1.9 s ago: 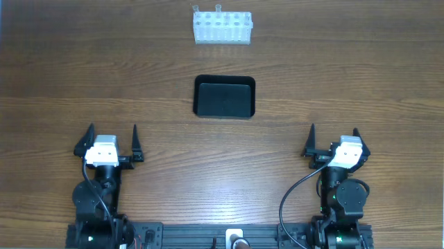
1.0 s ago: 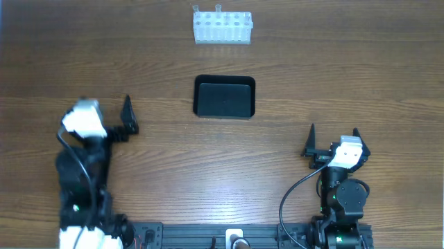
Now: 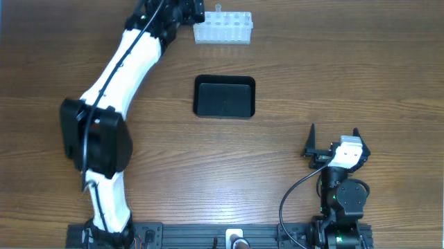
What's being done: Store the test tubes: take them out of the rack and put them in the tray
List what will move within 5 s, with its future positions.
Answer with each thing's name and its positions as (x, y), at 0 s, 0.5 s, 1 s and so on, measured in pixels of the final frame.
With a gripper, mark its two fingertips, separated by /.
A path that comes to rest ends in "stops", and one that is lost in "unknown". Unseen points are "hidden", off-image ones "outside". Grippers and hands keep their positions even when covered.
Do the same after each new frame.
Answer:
clear test tube: hidden hidden hidden hidden hidden hidden hidden hidden hidden (214, 80) (207, 91)
robot's left gripper: (164, 1)/outside (178, 7)/(210, 5) (181, 6)/(210, 3) (186, 6)/(205, 4) (192, 4)/(200, 3) (195, 2)/(199, 1) (196, 0)/outside outside outside (215, 61)/(219, 62) (208, 71)/(211, 71)

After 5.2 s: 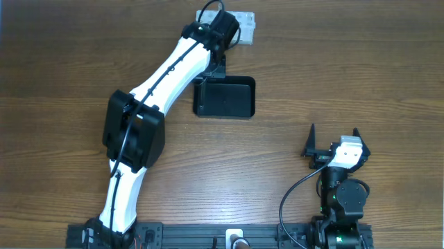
robot's left gripper: (204, 73)/(207, 73) (206, 79)/(209, 79) (201, 82)/(214, 82) (195, 37)/(212, 35) outside outside outside/(228, 2) outside/(230, 5) (216, 2)/(229, 6) (219, 1)/(229, 5) (222, 2)/(230, 6)

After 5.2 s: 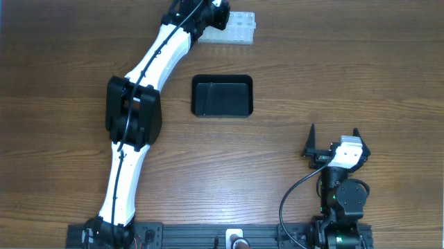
clear test tube: hidden hidden hidden (219, 55) (214, 65) (207, 82) (205, 91) (209, 96) (213, 98) (216, 98) (217, 98)
robot's left gripper: (223, 3)/(229, 5) (225, 1)/(228, 3) outside (206, 0)/(211, 1) (218, 51)/(222, 52) (205, 66)/(209, 67) (204, 72)/(208, 72) (206, 80)/(209, 80) (203, 80)/(214, 81) outside (118, 10)/(164, 17)

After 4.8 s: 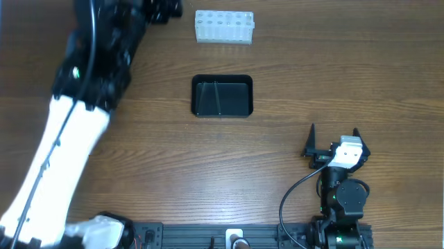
robot's left gripper: outside (96, 78)/(140, 86) (106, 113)/(145, 119) (111, 121)/(148, 127) stops
robot's right gripper: (315, 125)/(354, 129) (315, 125)/(354, 129) (315, 125)/(354, 129) (315, 125)/(354, 129) (315, 125)/(354, 129) (315, 125)/(354, 129) (315, 125)/(354, 129) (316, 124)/(355, 128) (323, 102)/(365, 105) (295, 37)/(333, 34) (225, 39)/(261, 31)

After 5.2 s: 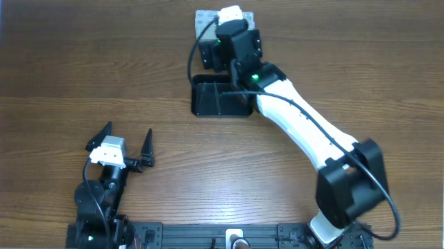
robot's right gripper: (209, 42)/(244, 34) (197, 23)/(233, 18) (201, 19)/(236, 18) (205, 14)/(238, 14) (211, 14)/(242, 15) (211, 14)/(239, 15) (213, 13)/(239, 14) (219, 14)/(240, 15) (224, 13)/(235, 14) stops

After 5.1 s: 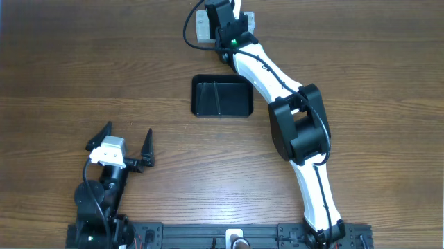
clear test tube: hidden hidden hidden (228, 64) (230, 82) (230, 91) (232, 98) (237, 98) (241, 98) stops
robot's right gripper: (227, 14)/(232, 14) (228, 13)/(231, 12) outside (232, 26)/(235, 26) (228, 66)/(229, 66) (228, 75)/(230, 75) (228, 80)/(233, 80) (226, 65)/(239, 64) outside (240, 6)/(273, 4) (241, 13)/(268, 11)

